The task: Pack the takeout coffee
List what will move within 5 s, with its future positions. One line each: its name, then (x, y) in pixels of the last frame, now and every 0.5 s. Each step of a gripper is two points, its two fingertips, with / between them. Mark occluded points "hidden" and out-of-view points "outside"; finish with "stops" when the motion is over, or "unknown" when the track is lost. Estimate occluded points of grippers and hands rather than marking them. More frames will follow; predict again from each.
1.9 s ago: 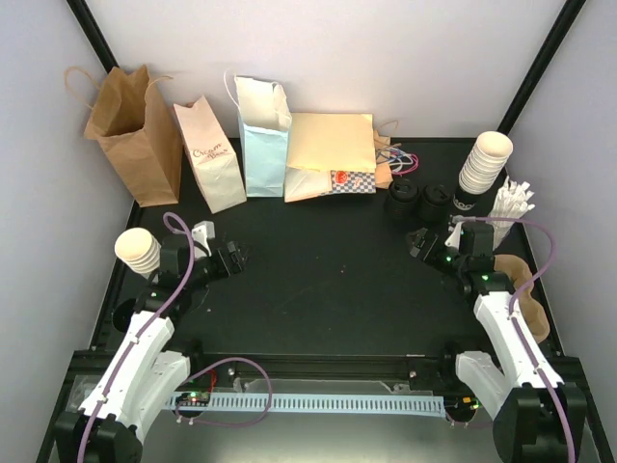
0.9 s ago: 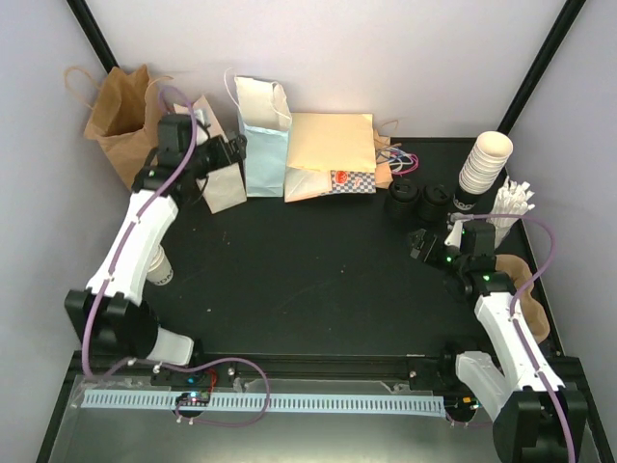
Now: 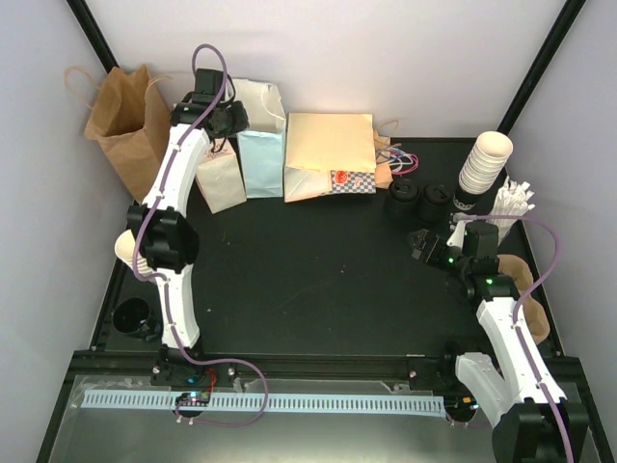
light blue paper bag: (260, 139) (250, 131) (289, 192) (297, 238) (303, 239) (308, 239) (309, 239) (310, 239) (302, 236) (275, 223) (281, 241)
robot's left gripper: (237, 123)/(242, 121) (217, 121)/(217, 121) (243, 193)/(243, 193) (262, 226)/(263, 226) (265, 225)/(267, 225) (234, 219)/(265, 224) (246, 216)/(273, 225) (268, 200)/(295, 211) (281, 192)/(282, 193) (273, 187)/(273, 188) (288, 218)/(288, 219)
robot's right gripper: (409, 235)/(438, 247) (408, 235)/(436, 247) (405, 232)/(432, 244) (401, 229)/(427, 242) (400, 229)/(426, 241) (392, 222)/(419, 230) (365, 203)/(397, 201) (369, 207)/(401, 207) (376, 206)/(409, 210) (375, 209)/(409, 213) (366, 223)/(398, 223)

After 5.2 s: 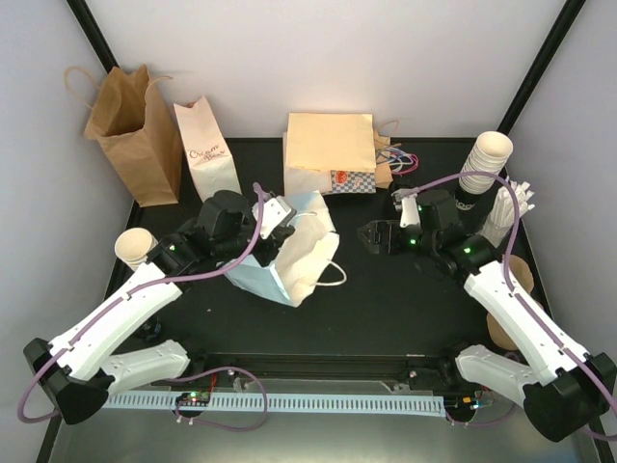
light blue paper bag: (284, 250) (289, 260) (294, 285) (293, 247) (290, 211) (263, 196) (255, 194) stops
robot's left gripper: (292, 229)/(292, 230) (294, 243)/(294, 244) (294, 288)/(294, 288) (285, 213)/(285, 213) (269, 166)/(269, 166) (235, 177)/(244, 177) (193, 187)/(230, 184) (236, 208)/(268, 219) (274, 210)/(299, 235) (285, 220)/(306, 248) (290, 222)/(311, 250)
robot's right gripper: (358, 232)/(389, 231) (361, 232)/(392, 229) (362, 234)/(392, 227) (378, 226)/(413, 225) (394, 227)/(432, 231) (396, 228)/(434, 233) (399, 224)/(438, 232) (421, 225)/(457, 243) (516, 251)/(534, 289) (505, 275)/(519, 311) (505, 279)/(517, 309)

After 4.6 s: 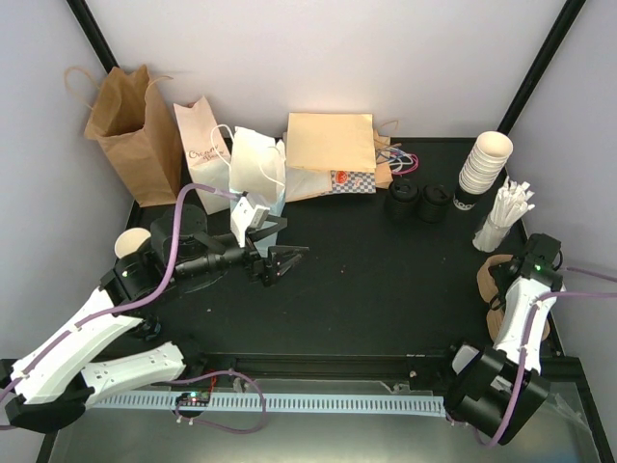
robot's right gripper: (503, 278)/(516, 313) (509, 278)/(520, 304) (514, 273)/(525, 298) (509, 270)/(525, 304) (509, 281)/(518, 301) (508, 273)/(522, 303) (508, 283)/(517, 301) (511, 280)/(520, 298) (509, 282)/(518, 301) (511, 284)/(517, 297) (513, 281)/(519, 292)

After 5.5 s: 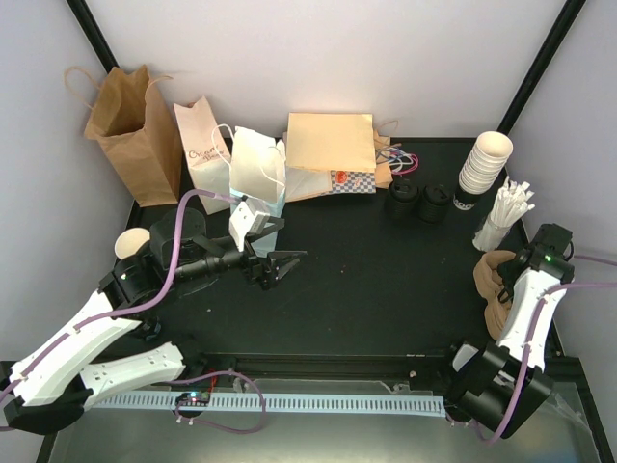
brown pulp cup carrier: (514, 292) (513, 292) (513, 292) (516, 289) (523, 287) (521, 280) (484, 261) (399, 268) (376, 271) (359, 277) (357, 278)
brown pulp cup carrier: (513, 294) (512, 294) (512, 293) (515, 291) (521, 289) (519, 282) (483, 263) (398, 270) (375, 273) (359, 279) (357, 280)
robot's left gripper: (284, 223)/(306, 255) (284, 223)/(306, 255) (283, 226)/(305, 257) (282, 227)/(304, 258) (299, 234)/(318, 264) (305, 235)/(323, 265) (312, 237)/(330, 267) (309, 236)/(330, 263) stops
robot's right gripper: (511, 278)/(521, 298) (510, 278)/(520, 299) (512, 282)/(518, 296) (514, 282)/(520, 295) (515, 282)/(522, 295) (519, 277)/(526, 290) (483, 252)/(490, 264) (393, 267)/(405, 270) (369, 265)/(382, 265) (362, 259)/(378, 259) (362, 262)/(389, 260)

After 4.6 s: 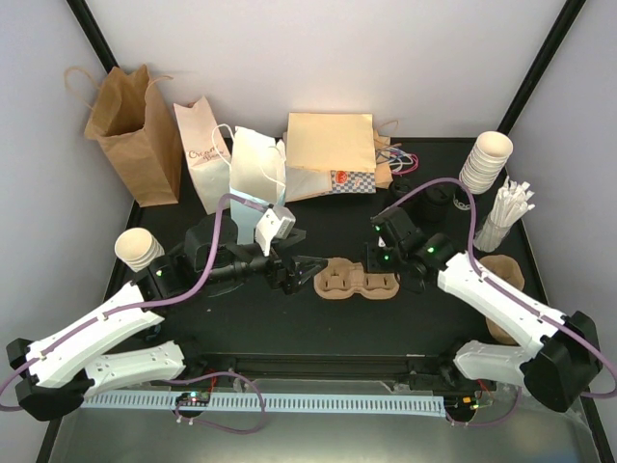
brown pulp cup carrier: (357, 278) (357, 278) (357, 278) (355, 278) (348, 277) (341, 275) (337, 274) (337, 274) (331, 270) (312, 250) (293, 243)
brown pulp cup carrier: (357, 280) (357, 280) (357, 280) (355, 280) (348, 279) (341, 277) (337, 277) (337, 277) (335, 280) (333, 287) (333, 287)
robot's left gripper: (305, 235)/(327, 262) (304, 234)/(327, 261) (320, 247)/(342, 272) (323, 256)/(347, 278) (329, 266)/(350, 285) (341, 267)/(358, 287) (350, 280)/(362, 307) (353, 279)/(359, 292) (348, 274)/(350, 276) (324, 242)/(326, 244) (284, 220)/(287, 222)
robot's right gripper: (361, 258)/(376, 258) (361, 260)/(391, 258) (393, 275)/(414, 279) (387, 274)/(400, 277) (382, 271)/(391, 274) (375, 267)/(381, 269) (373, 266)/(379, 268) (373, 264)/(379, 266) (391, 244)/(402, 248) (389, 249)/(405, 251) (334, 285)/(356, 281)

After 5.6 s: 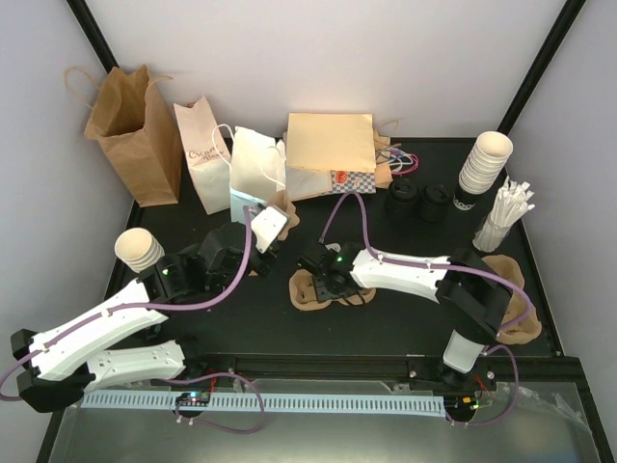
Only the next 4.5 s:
brown pulp cup carrier: (269, 234) (269, 235) (271, 238) (275, 240) (285, 245) (296, 250) (299, 251) (299, 251) (307, 255) (326, 264)
brown pulp cup carrier: (333, 287) (336, 284) (360, 268) (441, 251) (511, 265) (522, 286) (512, 293) stops
robot's left gripper: (276, 227)/(279, 229) (277, 229)/(280, 231) (279, 230)/(282, 232) (283, 232)/(286, 235) (298, 239)/(301, 242) (307, 245)/(309, 247) (311, 246)/(313, 249) (311, 246)/(313, 249) (315, 248)/(318, 250) (345, 258)/(347, 261)
robot's right gripper: (323, 291)/(344, 286) (327, 286)/(343, 283) (349, 265)/(364, 265) (442, 238)/(456, 248) (508, 255)/(518, 269) (517, 273)/(527, 287) (508, 285)/(516, 299) (506, 284)/(513, 301) (508, 271)/(522, 308) (473, 237)/(501, 266)

